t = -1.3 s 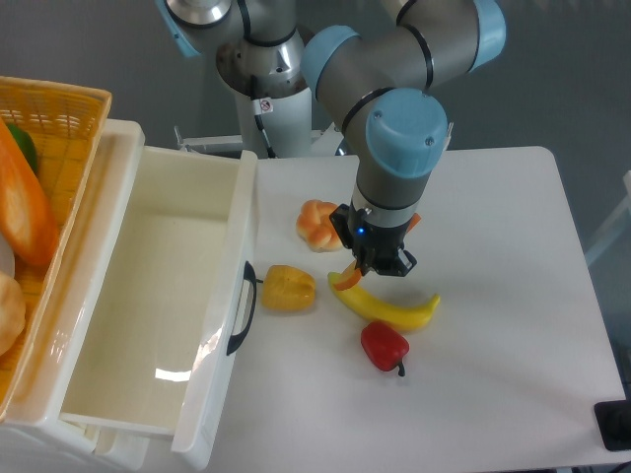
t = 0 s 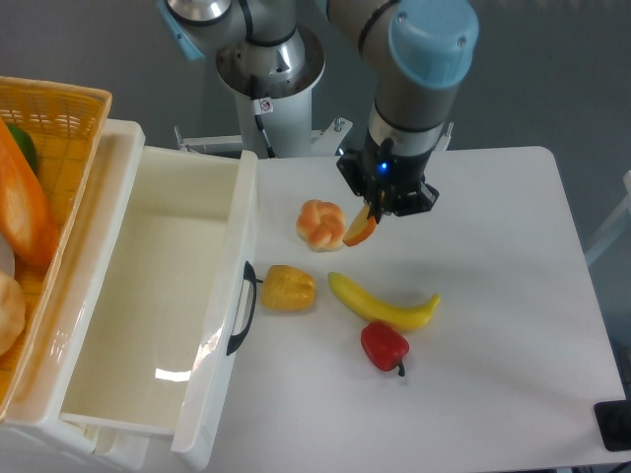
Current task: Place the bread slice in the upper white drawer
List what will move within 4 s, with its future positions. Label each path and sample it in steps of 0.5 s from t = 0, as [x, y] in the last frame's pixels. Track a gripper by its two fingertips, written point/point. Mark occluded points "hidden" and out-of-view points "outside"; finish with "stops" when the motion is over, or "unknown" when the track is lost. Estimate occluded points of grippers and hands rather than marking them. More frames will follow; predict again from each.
bread slice: [370, 215] [341, 185] [301, 156] [261, 147] [221, 169] [182, 200] [191, 261] [164, 286] [143, 305]
gripper: [377, 213]/[377, 213] [352, 181]/[352, 181] [313, 151]/[313, 151] [275, 139]/[275, 139] [233, 160]/[233, 160] [194, 194]/[194, 194] [203, 217]/[155, 202] [236, 221]/[161, 194] [311, 223]/[240, 195]

